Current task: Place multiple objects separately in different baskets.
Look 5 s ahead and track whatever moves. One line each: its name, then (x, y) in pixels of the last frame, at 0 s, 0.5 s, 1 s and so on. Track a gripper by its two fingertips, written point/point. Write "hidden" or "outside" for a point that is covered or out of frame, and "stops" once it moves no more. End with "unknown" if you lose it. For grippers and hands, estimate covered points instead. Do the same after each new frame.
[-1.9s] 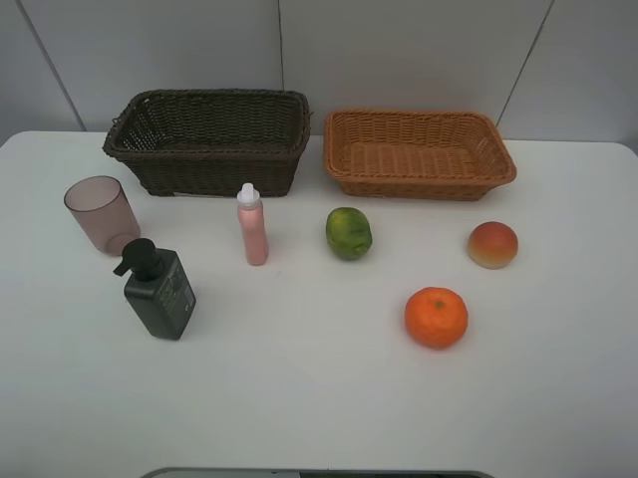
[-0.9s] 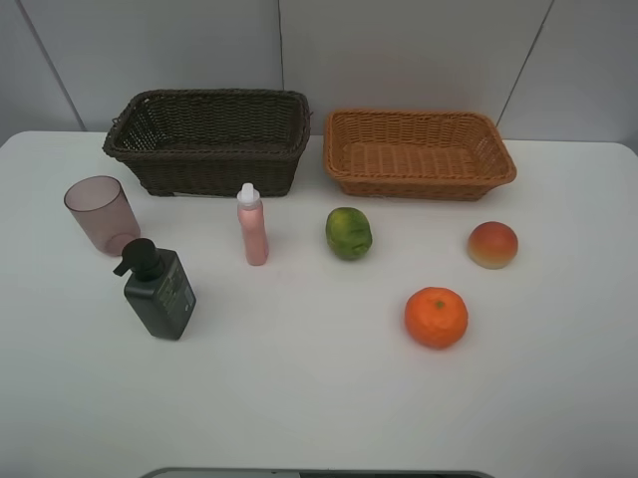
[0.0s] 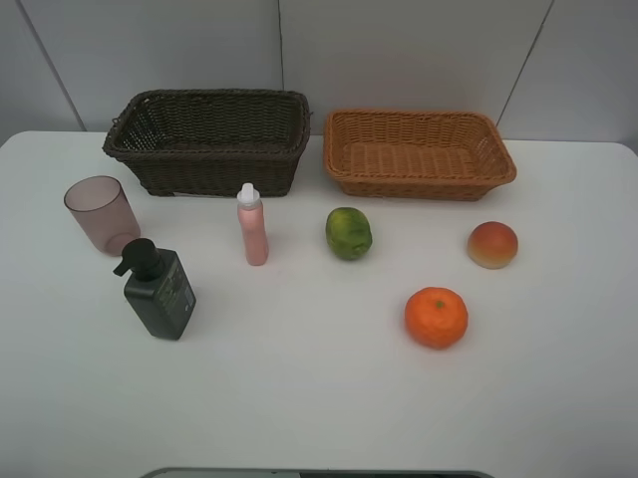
right gripper: outside outside outside (557, 200)/(625, 208) (494, 204)/(565, 211) (474, 219)/(539, 226) (467, 237)/(529, 243) (460, 245)/(522, 252) (465, 247)/(520, 251) (469, 248)/(519, 250) (473, 238)/(525, 239)

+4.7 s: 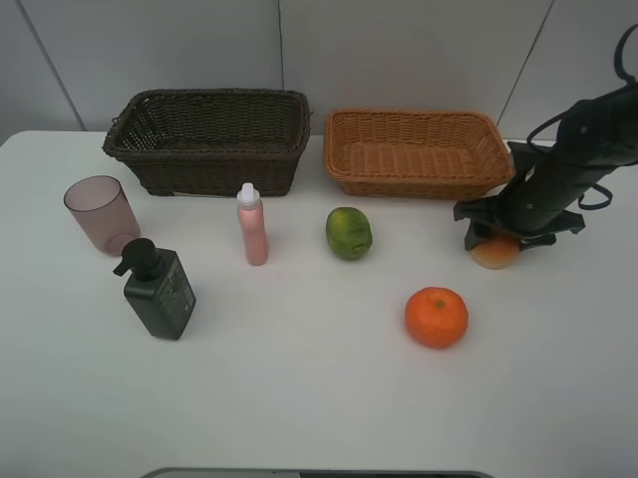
red-yellow peach: (494, 246) (503, 227) (481, 190) (460, 153) (440, 129) (428, 148) (425, 153) (425, 155) (425, 155) hidden (425, 155)
right gripper: (469, 248)/(519, 250) (476, 229)/(528, 230) (455, 193)/(506, 191) (435, 157)/(484, 152) (417, 134)/(464, 125) (408, 149)/(451, 141) (401, 152)/(451, 144) (393, 129)/(449, 122) (365, 145)/(429, 133) (336, 186)/(404, 172) (322, 216)/(389, 203)

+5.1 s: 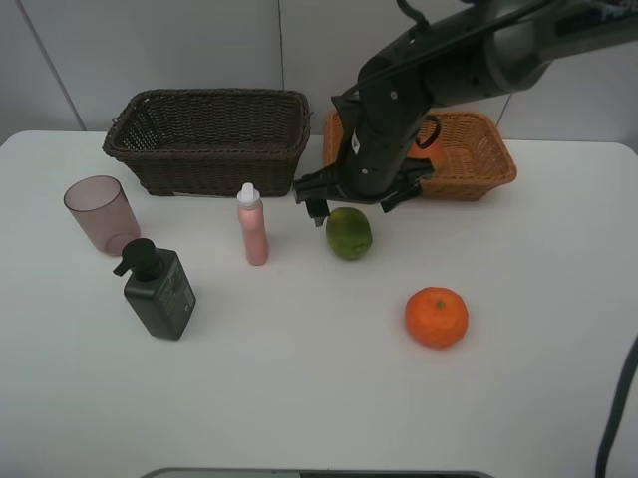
green mango: (349, 233) (349, 233) (349, 233) (349, 234) (351, 233) (361, 227) (370, 220) (422, 187) (436, 121) (404, 110) (383, 136)
right gripper: (319, 225)/(386, 211) (314, 240)/(378, 226) (309, 236)/(373, 222) (316, 248)/(372, 235) (326, 251)/(372, 237) (334, 245)/(383, 229) (343, 240)/(393, 220) (394, 202)/(450, 186) (406, 131)/(462, 124) (378, 119)/(429, 113) (359, 144)/(405, 139)

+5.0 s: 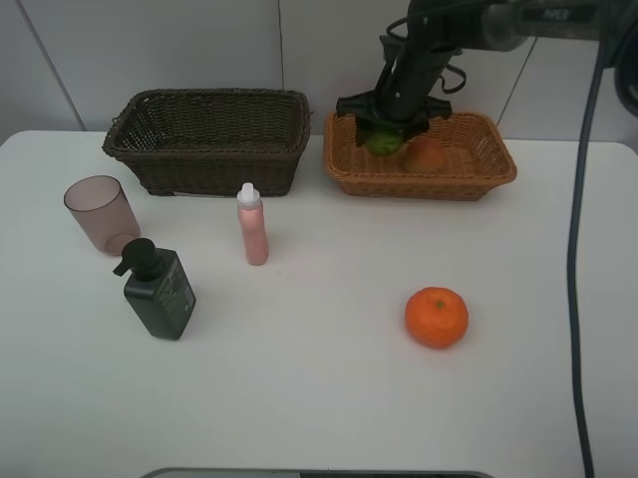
green mango: (384, 136) (377, 137) (372, 146) (368, 155) stops
right gripper: (360, 144)/(406, 139) (353, 144)/(399, 139) (357, 144)/(411, 136) (360, 143)/(423, 133) (380, 194)/(448, 185) (403, 256)/(476, 250) (402, 285)/(476, 278) (397, 304)/(470, 295) (403, 322)/(475, 312) (401, 331)/(472, 319) (404, 335)/(471, 321)

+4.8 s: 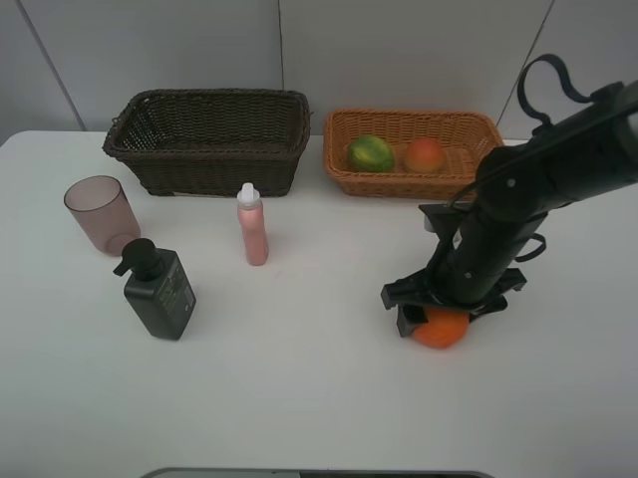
orange tangerine: (439, 318) (439, 318) (437, 305) (438, 272) (465, 165) (476, 128) (473, 132) (472, 141) (475, 155) (477, 163) (477, 163)
right gripper: (404, 335)/(471, 321) (404, 335)/(471, 321) (402, 323)/(469, 308) (403, 289)/(470, 275) (431, 178)/(496, 166) (445, 138)/(504, 129) (444, 140)/(499, 134) (439, 143)/(496, 136) (433, 134)/(494, 130) (448, 133)/(518, 131) outside

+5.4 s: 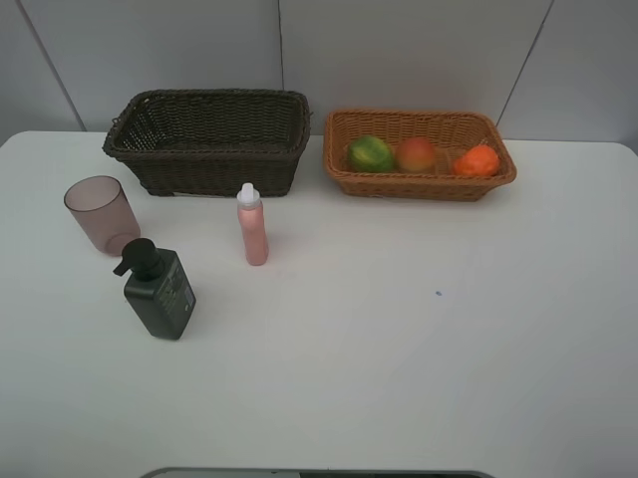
left gripper: outside outside outside outside outside outside outside outside (32, 132)/(106, 142) (56, 160)/(125, 168) (87, 194)/(149, 200)

